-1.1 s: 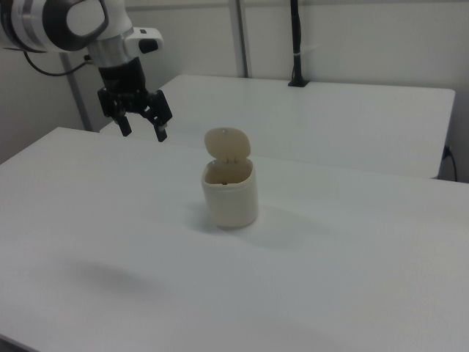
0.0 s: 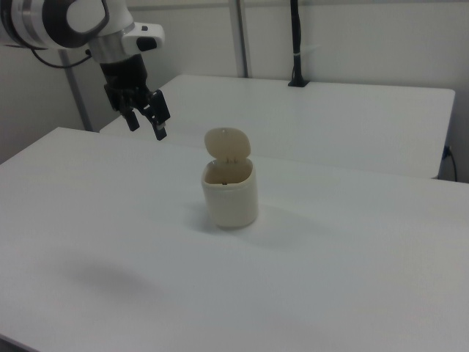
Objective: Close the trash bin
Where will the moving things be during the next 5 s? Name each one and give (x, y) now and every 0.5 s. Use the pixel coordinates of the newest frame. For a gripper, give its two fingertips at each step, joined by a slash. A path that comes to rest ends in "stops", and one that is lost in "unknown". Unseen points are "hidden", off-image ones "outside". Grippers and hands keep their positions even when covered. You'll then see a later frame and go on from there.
cream trash bin lid: (227, 144) (227, 144) (227, 144) (227, 144) (227, 144) (227, 144) (227, 147) (227, 151) (226, 154) (227, 161) (228, 165)
gripper: (162, 138)/(137, 130) (176, 115)/(168, 106) (199, 100)/(199, 100) (217, 109)/(217, 109) (224, 120)/(224, 120) (227, 124)/(227, 124) (230, 125)/(230, 125) (231, 132)/(231, 132) (226, 144)/(225, 144) (224, 159)/(224, 159) (224, 169)/(224, 169)

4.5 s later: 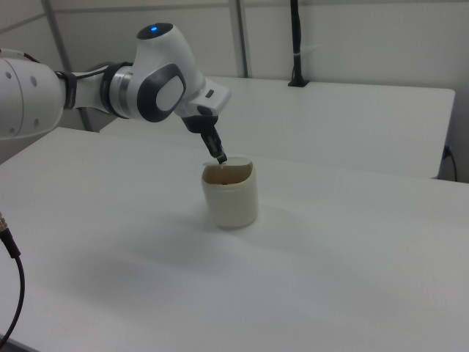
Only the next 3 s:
gripper: (224, 160)/(224, 160) (224, 170)/(224, 170) (225, 177)/(225, 177) (226, 176)/(226, 176) (210, 141)/(210, 141) (148, 127)/(143, 121) (151, 133)/(125, 122)

